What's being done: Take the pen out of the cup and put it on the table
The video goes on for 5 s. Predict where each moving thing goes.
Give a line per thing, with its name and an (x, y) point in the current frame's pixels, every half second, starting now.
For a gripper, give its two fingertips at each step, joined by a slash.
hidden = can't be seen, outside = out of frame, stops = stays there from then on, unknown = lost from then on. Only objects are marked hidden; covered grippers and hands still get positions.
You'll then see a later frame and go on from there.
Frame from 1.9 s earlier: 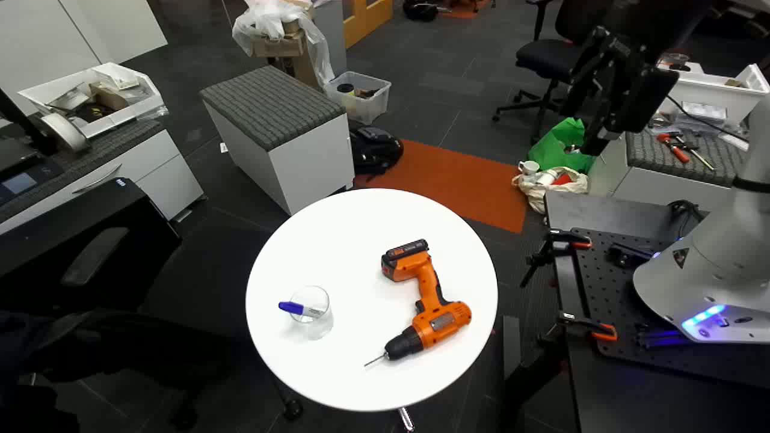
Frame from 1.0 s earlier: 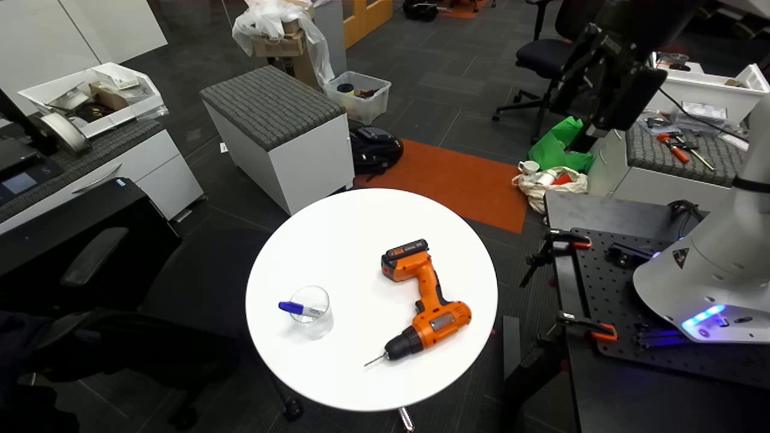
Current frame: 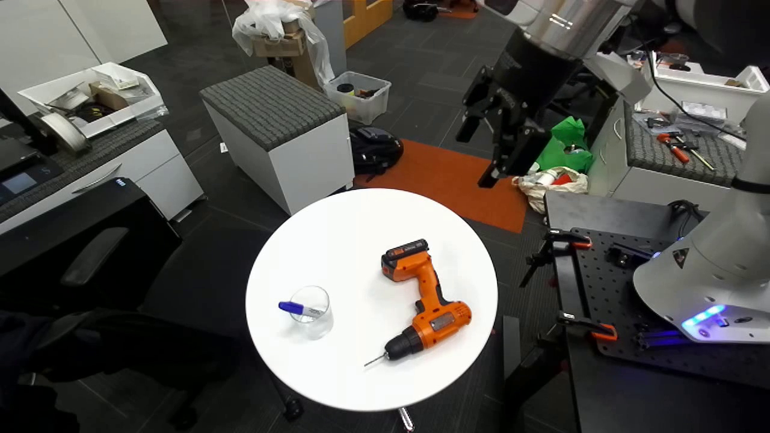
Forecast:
gripper: (460, 141)/(482, 183) (423, 162)/(443, 203) (389, 186)/(406, 226) (379, 189)/(394, 228) (367, 190)/(382, 229) (335, 212)/(351, 250) (304, 233)/(322, 271) (289, 251)/(307, 287) (281, 256)/(297, 291) (283, 278)/(300, 313) (290, 285)/(307, 319)

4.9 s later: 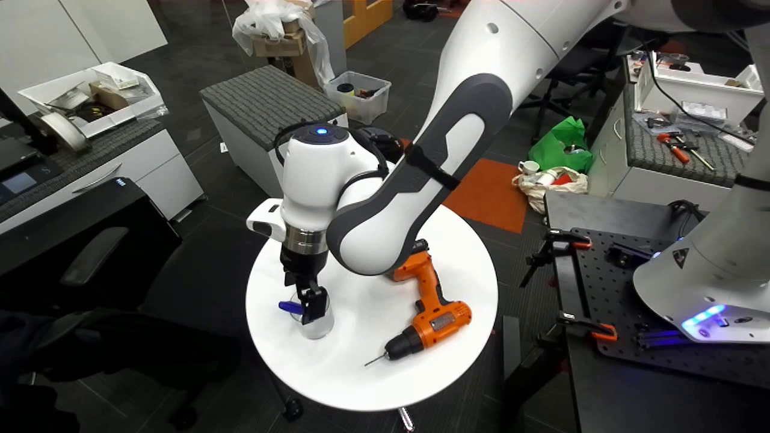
grey marker pen with blue cap: (301, 309) (301, 309) (301, 309) (301, 309) (301, 310) (301, 310) (301, 310) (301, 309) (302, 306) (302, 288) (301, 254)
gripper: (289, 284)/(306, 319) (290, 287)/(306, 321) (285, 290)/(302, 323) (283, 299)/(294, 321) (282, 306)/(288, 317) (282, 307)/(286, 316) (283, 305)/(286, 314) (283, 307)/(287, 316) (283, 302)/(288, 311) (283, 283)/(288, 294) (280, 242)/(283, 253)

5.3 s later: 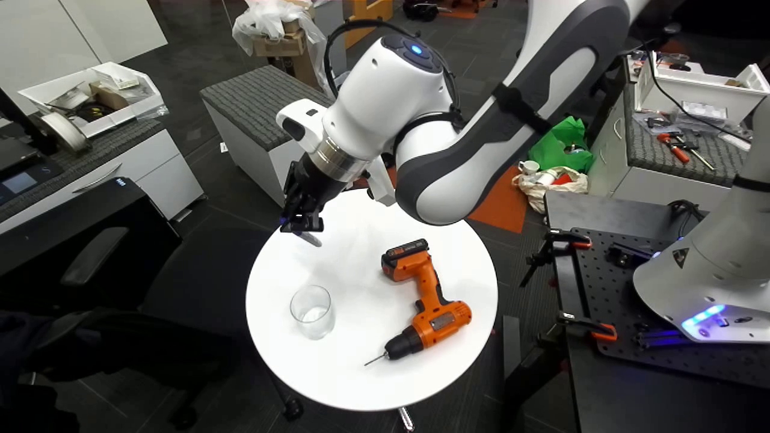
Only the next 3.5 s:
grey marker pen with blue cap: (301, 233) (318, 219) (336, 218) (351, 223) (355, 231) (348, 235) (340, 235) (340, 235)
gripper: (282, 219)/(284, 229) (298, 200)/(299, 209) (319, 202)/(319, 210) (334, 208)/(333, 216) (340, 218)/(339, 225) (339, 215)/(336, 226) (337, 205)/(330, 229) (336, 205)/(329, 229)

